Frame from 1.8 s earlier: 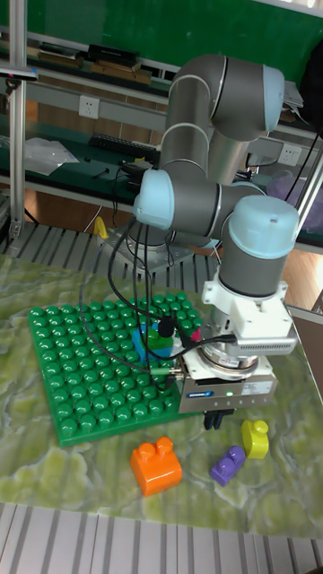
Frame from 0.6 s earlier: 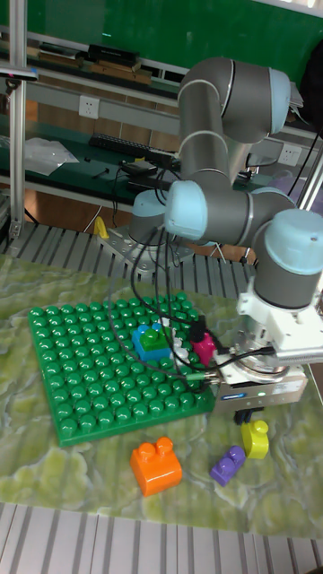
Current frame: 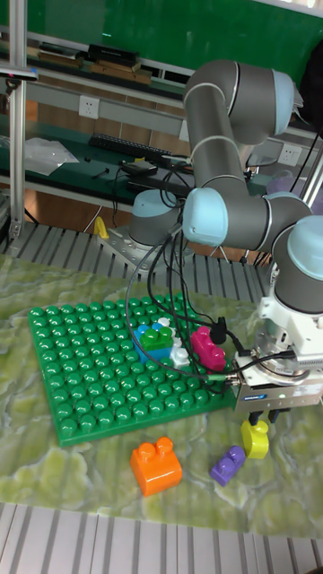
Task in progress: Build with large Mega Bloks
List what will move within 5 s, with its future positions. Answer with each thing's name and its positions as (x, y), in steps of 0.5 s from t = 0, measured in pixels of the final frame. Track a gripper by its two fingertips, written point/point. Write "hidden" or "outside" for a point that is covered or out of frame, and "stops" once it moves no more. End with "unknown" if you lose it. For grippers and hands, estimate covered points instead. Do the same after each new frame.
lime green block: (255, 439) (255, 439) (255, 439) (254, 438) (253, 437) (251, 432) (248, 427) (237, 415) (214, 395) (190, 374) (192, 374)
robot gripper: (253, 424)/(272, 422) (249, 435)/(278, 434) (246, 443)/(282, 443) (248, 440)/(276, 439) (249, 436)/(270, 436) (247, 431)/(266, 431) (244, 425)/(264, 425) (233, 413)/(252, 412) (211, 393)/(227, 388) (189, 372)/(202, 364) (190, 373)/(204, 365)

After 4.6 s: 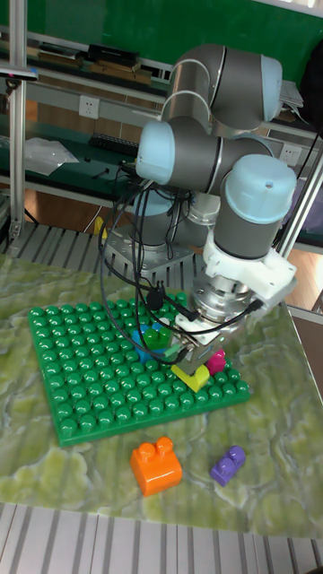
lime green block: (190, 374) (193, 374) (196, 374) (197, 374) (198, 372) (198, 371) (193, 370) (184, 370) (157, 366) (130, 363) (108, 360)
robot gripper: (189, 372)/(202, 364) (190, 373)/(205, 366) (191, 373)/(208, 367) (192, 373)/(210, 367) (193, 371)/(211, 366) (194, 370)/(212, 365) (188, 369)/(207, 365) (179, 368)/(198, 365) (152, 365)/(170, 362) (124, 362)/(143, 359) (102, 359)/(121, 356)

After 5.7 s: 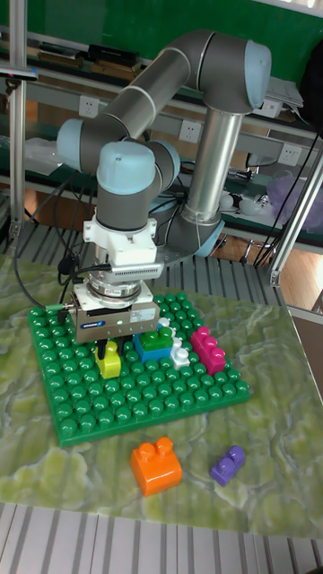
lime green block: (108, 359) (108, 361) (124, 352) (139, 343) (155, 334) (156, 333) (158, 331) (158, 331) (153, 333) (152, 333) (153, 330)
robot gripper: (101, 358)/(120, 355) (101, 360)/(121, 357) (118, 351)/(136, 347) (135, 342)/(151, 336) (152, 333)/(166, 325) (157, 333)/(165, 324) (162, 332)/(164, 322) (166, 332)/(162, 321) (161, 334)/(157, 322) (160, 334)/(156, 323) (161, 332)/(157, 320)

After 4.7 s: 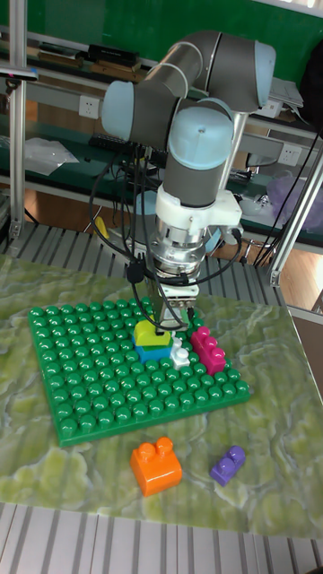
lime green block: (152, 333) (154, 329) (157, 325) (158, 322) (158, 323) (158, 324) (159, 324) (159, 323) (159, 323) (158, 323) (159, 326)
robot gripper: (159, 334)/(156, 323) (162, 330)/(158, 319) (165, 326)/(160, 315) (168, 323)/(161, 311) (168, 324)/(161, 312) (169, 325)/(161, 313) (169, 325)/(161, 313) (169, 324)/(161, 313) (169, 324)/(161, 313) (169, 324)/(161, 313) (169, 327)/(161, 315)

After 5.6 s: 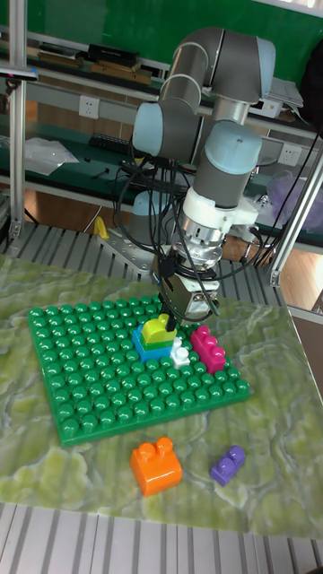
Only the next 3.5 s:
robot gripper: (170, 331)/(162, 319) (167, 330)/(160, 318) (167, 331)/(160, 319) (168, 333)/(160, 318) (169, 337)/(160, 316) (164, 337)/(162, 315) (150, 335)/(164, 317) (140, 333)/(166, 319)

